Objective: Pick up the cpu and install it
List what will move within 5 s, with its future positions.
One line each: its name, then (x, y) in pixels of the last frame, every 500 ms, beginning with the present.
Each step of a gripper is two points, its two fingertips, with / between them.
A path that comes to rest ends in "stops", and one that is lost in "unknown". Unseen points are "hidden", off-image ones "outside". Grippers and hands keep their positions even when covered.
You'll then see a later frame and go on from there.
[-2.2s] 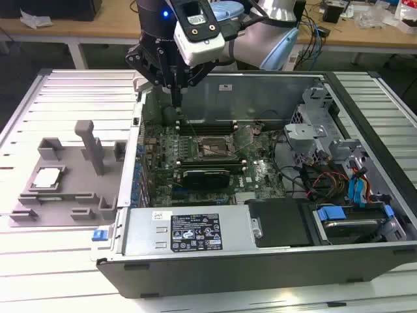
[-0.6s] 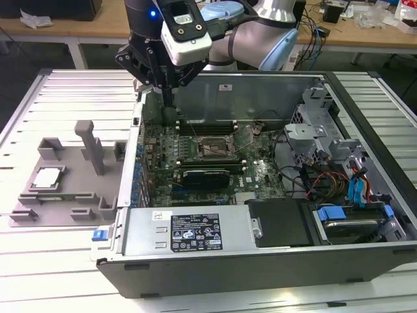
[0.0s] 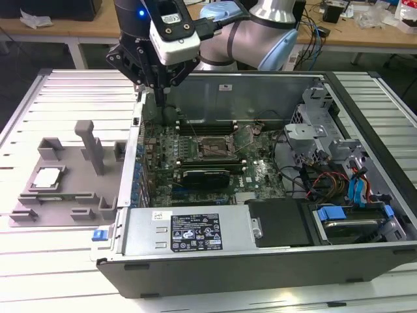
gripper: (163, 108)/(163, 108) (159, 107)/(159, 107) (154, 106)/(154, 106) (151, 104)/(151, 104) (149, 103)/(148, 103) (145, 100)/(145, 100) (141, 97)/(141, 97) (137, 93)/(137, 93) (129, 90)/(129, 90) (121, 88)/(120, 88) (116, 87)/(116, 87)

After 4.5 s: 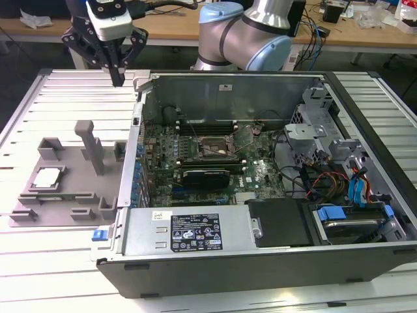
gripper: (121, 88)/(120, 88) (116, 87)/(116, 87) (108, 86)/(107, 86) (95, 88)/(94, 88) (83, 92)/(83, 92) (73, 99)/(73, 99) (69, 106)/(68, 106) (67, 110)/(66, 110) (64, 116)/(63, 116) (62, 119)/(61, 119) (58, 126)/(58, 126)

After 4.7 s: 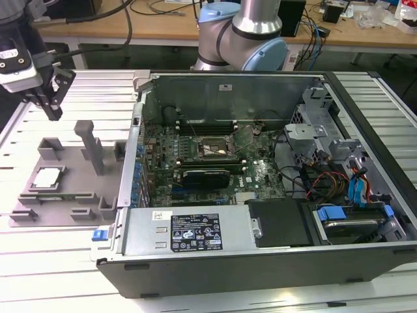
gripper: (60, 122)/(60, 122) (57, 128)/(56, 128) (53, 134)/(53, 134) (52, 136)/(52, 136) (52, 136)/(51, 136) (51, 136)/(51, 136) (48, 137)/(48, 137) (48, 139)/(48, 139) (48, 140)/(48, 140) stops

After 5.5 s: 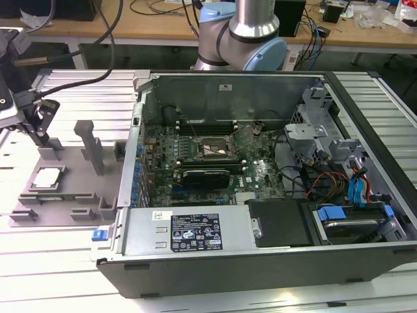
gripper: (47, 146)/(47, 146) (44, 150)/(44, 150) (41, 154)/(41, 154) (40, 160)/(40, 160) (41, 166)/(41, 166) (44, 170)/(43, 170) (44, 170)/(44, 170) (44, 173)/(44, 173) (48, 175)/(47, 175) (48, 176)/(48, 176) (57, 176)/(38, 175)

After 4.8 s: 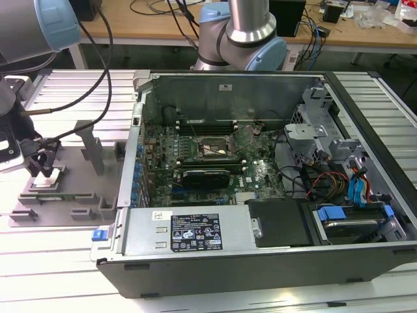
gripper: (52, 176)/(44, 176) (60, 175)/(35, 175) (63, 178)/(36, 177) (64, 180)/(37, 179) stops

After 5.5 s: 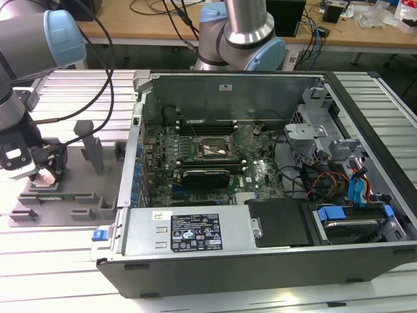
silver square CPU: (47, 178) (47, 178) (46, 176) (44, 175) (43, 173) (41, 171) (40, 169) (38, 167) (35, 162) (31, 157) (27, 153)
gripper: (63, 180)/(42, 180) (63, 180)/(42, 180) (62, 179)/(41, 179) (61, 178)/(40, 178) (61, 177)/(40, 178) (61, 176)/(39, 177) (58, 173)/(37, 173) (57, 170)/(35, 171) (55, 167)/(32, 168) (53, 164)/(30, 164) (49, 159)/(26, 159)

